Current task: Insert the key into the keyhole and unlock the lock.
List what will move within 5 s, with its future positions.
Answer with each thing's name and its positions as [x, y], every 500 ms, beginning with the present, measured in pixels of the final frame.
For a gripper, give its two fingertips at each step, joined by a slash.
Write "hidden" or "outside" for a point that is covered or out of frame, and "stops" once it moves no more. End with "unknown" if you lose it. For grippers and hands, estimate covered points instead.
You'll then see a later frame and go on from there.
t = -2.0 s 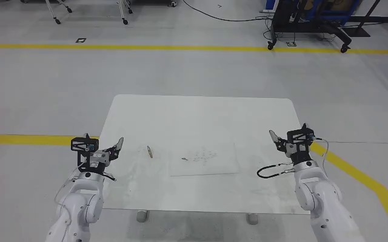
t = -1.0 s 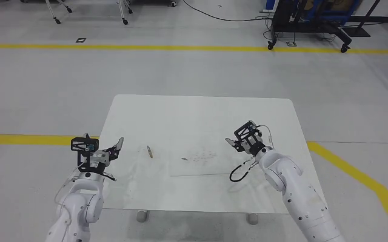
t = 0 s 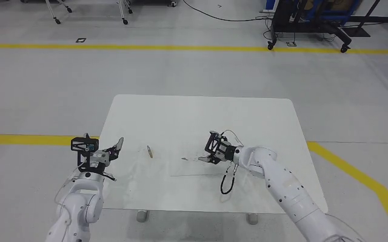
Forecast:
small metal key: [185, 159] hidden hidden hidden hidden hidden hidden [184, 152] [187, 148] [191, 142] [192, 139]
robot's left gripper: [87, 135]/[126, 139] [87, 135]/[126, 139] [87, 135]/[126, 139] [87, 135]/[126, 139] [87, 135]/[126, 139] [105, 132]/[142, 143] [150, 131]/[175, 155] [157, 137]/[178, 161] [151, 128]/[176, 149] [128, 126]/[157, 142] [140, 128]/[162, 143]
robot's right gripper: [199, 161]/[212, 132] [188, 174]/[194, 142] [182, 177]/[184, 148] [181, 160]/[181, 159] [180, 157]/[180, 157] [180, 158]/[180, 157] [183, 156]/[183, 156] [184, 156]/[184, 156] [186, 148]/[186, 147] [193, 136]/[193, 135] [195, 134]/[195, 134]

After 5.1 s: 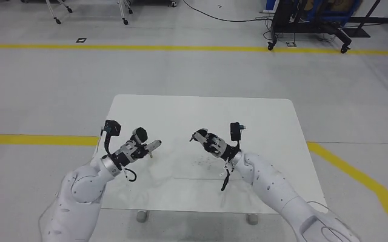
small metal key: [192, 139] [179, 136] [173, 140] [172, 140] [172, 138] [167, 136] [170, 152] [172, 162] [178, 158] [189, 145] [199, 135]
robot's left gripper: [145, 131]/[160, 143] [162, 139]/[162, 146] [171, 142]/[172, 145] [171, 141]/[172, 143] [171, 141]/[171, 141] [164, 136]/[164, 136] [167, 159]/[167, 159] [171, 163]/[172, 163] [170, 161]/[171, 161] [140, 148]/[164, 148] [141, 149]/[165, 147]
robot's right gripper: [194, 133]/[194, 133] [183, 129]/[183, 129] [175, 132]/[175, 132] [174, 133]/[174, 133] [175, 133]/[175, 133] [181, 135]/[178, 133] [181, 150]/[182, 149] [174, 161]/[175, 161] [174, 161]/[174, 161] [197, 137]/[197, 137] [200, 134]/[200, 134]

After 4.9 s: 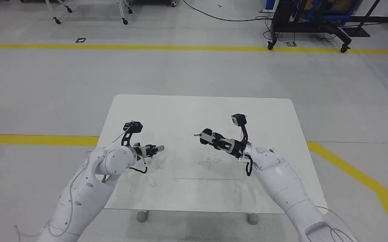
small metal key: [199, 135] [199, 135] [199, 135] [190, 134] [183, 135] [175, 135] [169, 136] [169, 137] [174, 135] [182, 129] [178, 133]
brass padlock: hidden [150, 152] [158, 143] [158, 132] [157, 135] [155, 137] [155, 138] [157, 134] [163, 129] [170, 123] [169, 124]
robot's left gripper: [140, 149]/[166, 147] [151, 148]/[153, 148] [158, 141]/[158, 141] [157, 131]/[157, 131] [162, 137]/[162, 136] [170, 144]/[170, 143] [161, 132]/[161, 132] [161, 126]/[161, 126] [159, 121]/[159, 121] [172, 117]/[172, 117] [169, 117]/[169, 117]
robot's right gripper: [200, 134]/[200, 134] [200, 134]/[200, 134] [200, 134]/[200, 134] [192, 134]/[192, 134] [189, 123]/[189, 123] [172, 127]/[172, 127] [172, 134]/[172, 134] [170, 137]/[170, 137] [171, 135]/[171, 135] [184, 128]/[184, 128] [180, 133]/[180, 133]

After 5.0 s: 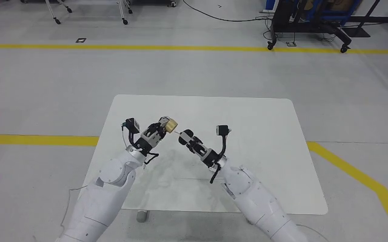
small metal key: [178, 133] [178, 129] [176, 129] [173, 131] [173, 131] [173, 131] [170, 129] [167, 129] stops
brass padlock: [169, 124] [167, 124] [166, 123] [165, 123] [166, 124] [168, 126] [162, 123] stops
robot's right gripper: [180, 133]/[180, 133] [180, 129]/[180, 129] [178, 128]/[178, 128] [174, 131]/[174, 131] [173, 131]/[173, 131] [173, 130]/[173, 130] [177, 132]/[178, 133] [181, 148]/[174, 139] [168, 135]/[168, 135] [170, 128]/[170, 128] [183, 128]/[173, 138]

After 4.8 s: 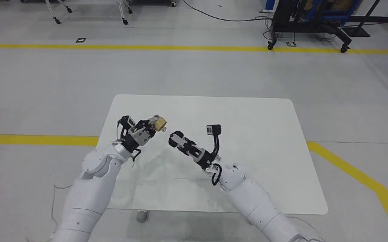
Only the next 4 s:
small metal key: [163, 128] [168, 131] [172, 134] [172, 138] [170, 142] [169, 146] hidden hidden [190, 160]
brass padlock: [159, 122] [163, 125] [167, 128] [168, 131] [168, 133] [167, 136] [180, 145] [189, 153] [187, 152]
robot's left gripper: [161, 116]/[161, 116] [169, 121]/[169, 121] [170, 122]/[170, 122] [172, 123]/[172, 123] [168, 120]/[168, 120] [170, 124]/[170, 124] [188, 147]/[189, 147] [183, 157]/[202, 154] [151, 128]/[178, 123]
robot's right gripper: [173, 136]/[171, 135] [187, 126]/[177, 139] [177, 131]/[170, 142] [173, 138]/[171, 141] [173, 138]/[173, 138] [209, 123]/[187, 138] [240, 124]/[218, 127] [240, 124]/[218, 127] [264, 116]/[247, 111]

